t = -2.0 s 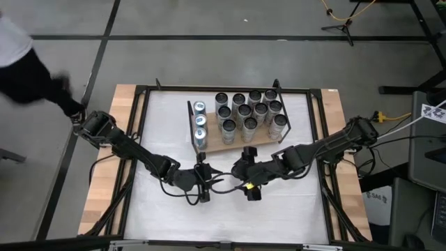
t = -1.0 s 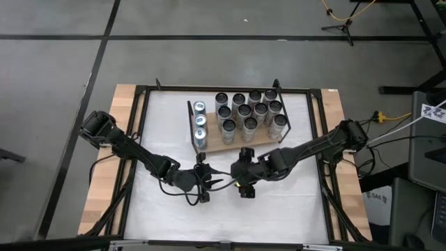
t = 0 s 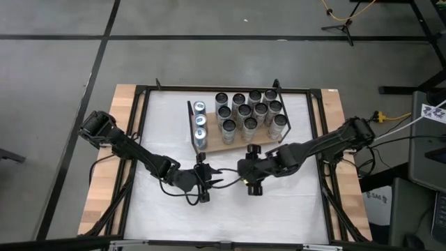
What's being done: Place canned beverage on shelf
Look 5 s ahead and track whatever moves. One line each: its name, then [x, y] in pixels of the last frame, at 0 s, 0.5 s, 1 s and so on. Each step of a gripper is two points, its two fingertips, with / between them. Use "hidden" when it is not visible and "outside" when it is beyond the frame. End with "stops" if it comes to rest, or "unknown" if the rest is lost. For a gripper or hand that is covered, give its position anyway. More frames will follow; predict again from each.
robot's left gripper: [223, 173]/[224, 179] [223, 171]/[224, 177] [224, 169]/[225, 175] [224, 169]/[225, 175] [224, 169]/[225, 175] [224, 169]/[225, 175] [224, 169]/[225, 175] [224, 169]/[225, 175] [222, 163]/[222, 169] [178, 124]/[179, 128] [161, 123]/[161, 123]
robot's right gripper: [240, 178]/[240, 166] [261, 164]/[261, 151] [266, 139]/[268, 127] [262, 133]/[263, 121] [262, 131]/[262, 119] [260, 130]/[261, 119] [260, 132]/[261, 118] [262, 128]/[263, 113] [269, 124]/[270, 109] [283, 109]/[283, 105] [289, 120]/[289, 118]

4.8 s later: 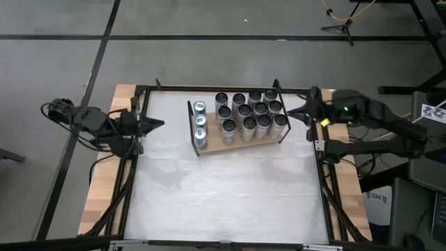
robot's left gripper: [166, 122]/[166, 122] [158, 124]/[158, 124] [158, 125]/[158, 125] [163, 128]/[163, 128] [167, 128]/[167, 128] [171, 126]/[171, 126] [177, 132]/[177, 132] stops
robot's right gripper: [286, 114]/[286, 112] [296, 124]/[296, 123] [299, 131]/[299, 131] [294, 134]/[294, 134] [290, 137]/[290, 137] [290, 137]/[290, 137] [291, 136]/[291, 136] [291, 134]/[291, 134] [283, 134]/[283, 134] [280, 137]/[280, 137] [280, 137]/[280, 137]

